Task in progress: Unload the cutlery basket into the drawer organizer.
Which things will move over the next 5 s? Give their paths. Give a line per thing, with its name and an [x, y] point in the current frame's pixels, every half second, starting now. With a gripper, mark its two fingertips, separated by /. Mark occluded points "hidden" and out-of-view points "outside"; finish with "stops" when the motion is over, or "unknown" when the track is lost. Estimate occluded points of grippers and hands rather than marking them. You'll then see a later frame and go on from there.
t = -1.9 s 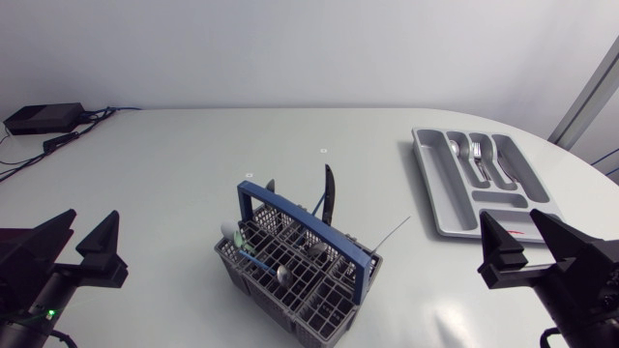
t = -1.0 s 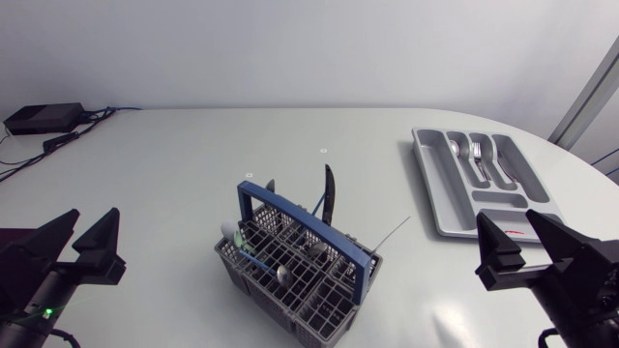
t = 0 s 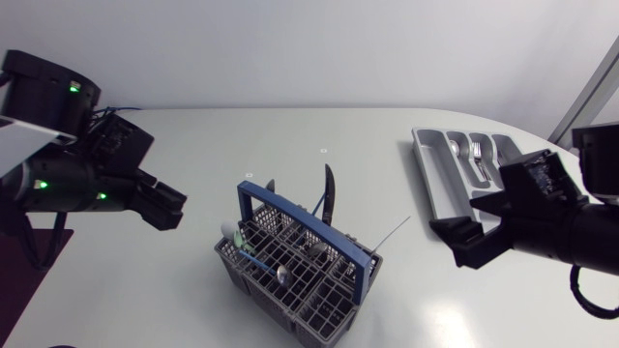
gray cutlery basket with blue handle: [298, 270] [298, 270] [298, 270] [296, 269] [298, 237] [295, 233] [297, 232] [304, 215] [306, 210] stops
small metal spoon: [285, 280] [285, 280] [285, 280] [282, 278] [292, 244] [299, 239] [303, 237] [314, 219] [318, 213] stops
thin blue utensil: [262, 267] [262, 267] [262, 267] [260, 265] [267, 237] [274, 235] [277, 234] [289, 220] [293, 215] [294, 215] hidden
robot's left gripper: [157, 188]/[194, 212] [196, 239]/[204, 283] [213, 276]/[212, 299] [220, 295]/[218, 306] [248, 277]/[247, 287] [212, 237]/[213, 247] [233, 252]/[233, 261] [247, 242]/[248, 250] [246, 234]/[247, 242] [233, 211]/[235, 227] [299, 206]/[294, 236]
robot's right gripper: [427, 227]/[470, 206] [390, 303]/[411, 257] [378, 312]/[385, 289] [358, 309]/[359, 308] [358, 238]/[358, 237] [379, 220]/[379, 220] [359, 247]/[359, 247] [365, 219]/[365, 219] [370, 214]/[370, 214] [398, 231]/[414, 212] [385, 261]/[408, 222]

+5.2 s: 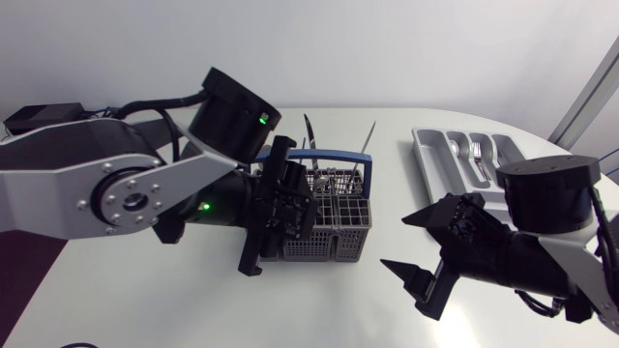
small metal spoon: [318, 213] hidden hidden hidden hidden hidden hidden hidden [337, 192] [350, 192] [366, 192]
robot's left gripper: [311, 205]/[301, 237] [324, 194]/[308, 223] [322, 201]/[311, 216] [313, 203]/[302, 219] [319, 209]/[308, 224] [318, 207]/[308, 222] [318, 202]/[308, 217] [317, 175]/[307, 193] [310, 176]/[309, 183] [351, 158]/[355, 165] [361, 177]/[366, 183]
robot's right gripper: [380, 265]/[403, 222] [370, 269]/[393, 224] [367, 272]/[388, 227] [366, 270]/[387, 226] [367, 275]/[387, 231] [367, 278]/[387, 234] [366, 279]/[386, 235] [364, 288]/[382, 240] [374, 265]/[400, 215] [391, 222]/[430, 178] [379, 194]/[413, 161]

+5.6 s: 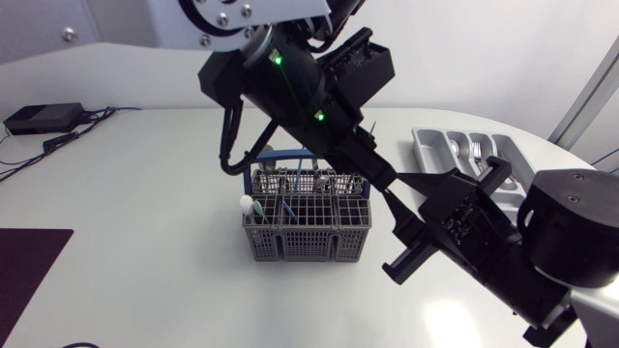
small metal spoon: [386, 192] [387, 193] [389, 194] [416, 206] [447, 214] [483, 210] [505, 207] [507, 222] [506, 230] stops
robot's left gripper: [363, 177]/[368, 183] [364, 178]/[369, 183] [363, 180]/[370, 188] [334, 140]/[363, 163] [290, 139]/[312, 172] [275, 168]/[294, 201] [276, 171]/[295, 203] [282, 174]/[300, 208] [283, 193]/[298, 230] [285, 191]/[306, 222] [276, 199]/[296, 222]
robot's right gripper: [381, 191]/[396, 176] [381, 190]/[388, 184] [383, 193]/[384, 192] [398, 215]/[398, 215] [438, 226]/[439, 226] [484, 208]/[484, 208] [504, 211]/[504, 211] [505, 225]/[504, 214] [479, 220]/[483, 186] [452, 259]/[456, 219] [442, 267]/[447, 225]

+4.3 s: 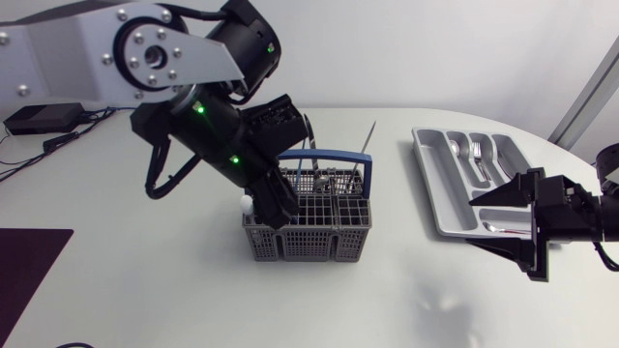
thin blue utensil: [294, 215] [294, 215] hidden hidden hidden hidden hidden hidden hidden [292, 189] [351, 228]
robot's left gripper: [282, 195]/[298, 229] [279, 198]/[300, 223] [278, 203]/[293, 221] [287, 221]/[292, 228] [288, 218]/[294, 227] [289, 209]/[300, 224] [288, 202]/[300, 218] [291, 214]/[295, 218] [280, 193]/[283, 198] [274, 170]/[278, 177] [340, 218]/[344, 225]
robot's right gripper: [462, 244]/[466, 205] [446, 263]/[450, 223] [435, 271]/[440, 228] [432, 277]/[437, 232] [428, 279]/[433, 234] [427, 279]/[433, 234] [427, 281]/[433, 236] [427, 280]/[434, 234] [423, 281]/[430, 233] [415, 288]/[422, 236] [393, 287]/[401, 235]

